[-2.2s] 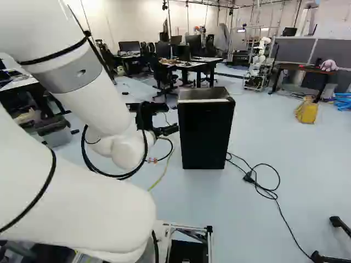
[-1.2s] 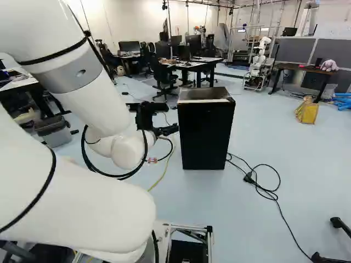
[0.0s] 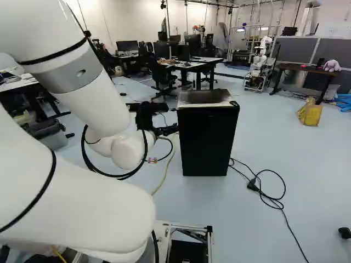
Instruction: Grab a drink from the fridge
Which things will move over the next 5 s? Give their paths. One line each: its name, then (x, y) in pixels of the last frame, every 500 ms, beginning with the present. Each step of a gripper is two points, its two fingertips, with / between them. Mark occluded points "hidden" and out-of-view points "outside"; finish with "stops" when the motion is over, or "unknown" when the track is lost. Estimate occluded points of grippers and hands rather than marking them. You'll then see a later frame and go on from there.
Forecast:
black mini fridge door: (207, 141) (209, 143) (211, 146) stops
black gripper with orange tips: (178, 125)/(153, 117) (178, 125)/(153, 117) (178, 125)/(153, 117) (178, 125)/(153, 117) (178, 125)/(154, 117) (180, 125)/(157, 117) (182, 125)/(161, 118) (186, 126)/(165, 118) (189, 127)/(170, 119) stops

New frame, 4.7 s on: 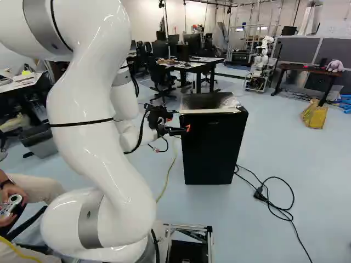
black gripper with orange tips: (190, 127)/(172, 119) (190, 126)/(172, 118) (190, 125)/(172, 117) (190, 124)/(173, 116) (191, 124)/(174, 116) (191, 125)/(175, 117) (192, 124)/(176, 116) (195, 124)/(178, 116) (195, 125)/(179, 117) stops

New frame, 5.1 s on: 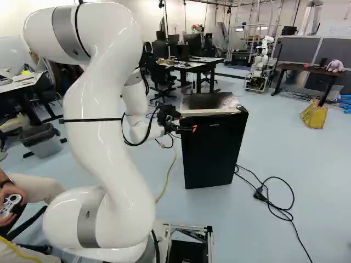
black mini fridge door: (212, 150) (212, 150) (212, 151) (212, 152) (213, 153) (214, 155) (214, 157) (215, 159) (218, 162) (220, 164) (223, 167)
black gripper with orange tips: (197, 127)/(181, 118) (197, 128)/(181, 119) (197, 129)/(182, 120) (198, 131)/(182, 122) (199, 133)/(184, 123) (202, 137)/(187, 125) (206, 142)/(190, 128) (209, 146)/(193, 131) (214, 154)/(198, 136) (220, 161)/(204, 141) (225, 169)/(210, 146)

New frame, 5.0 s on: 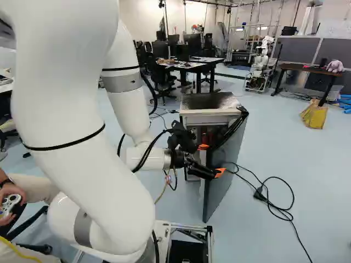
black mini fridge door: (223, 167) (227, 169) (231, 171) (236, 172) (241, 173) (247, 174) (253, 174) (256, 174) (258, 173) stops
black gripper with orange tips: (225, 169)/(210, 146) (234, 178)/(219, 152) (242, 186)/(229, 157) (252, 193)/(240, 161) (263, 199)/(252, 164) (275, 202)/(266, 166) (288, 203)/(280, 167) (290, 199)/(280, 164) (293, 196)/(279, 162) (295, 193)/(279, 159) (275, 177)/(257, 151)

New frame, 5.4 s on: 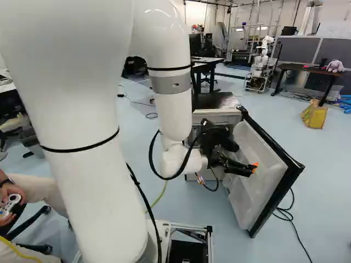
black gripper with orange tips: (258, 165)/(239, 144) (239, 146)/(216, 135) (227, 136)/(202, 129) (220, 133)/(196, 128) (217, 136)/(194, 131) (215, 140)/(192, 135) (215, 144)/(191, 137) (214, 145)/(191, 139) (214, 144)/(192, 138) (214, 142)/(192, 137) (214, 141)/(193, 136)

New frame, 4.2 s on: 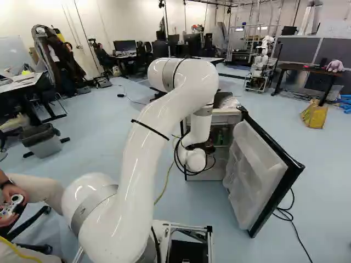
black gripper with orange tips: (214, 143)/(192, 138) (214, 142)/(192, 136) (213, 140)/(193, 135) (214, 139)/(194, 135) (214, 138)/(195, 134) (214, 138)/(195, 134) stops

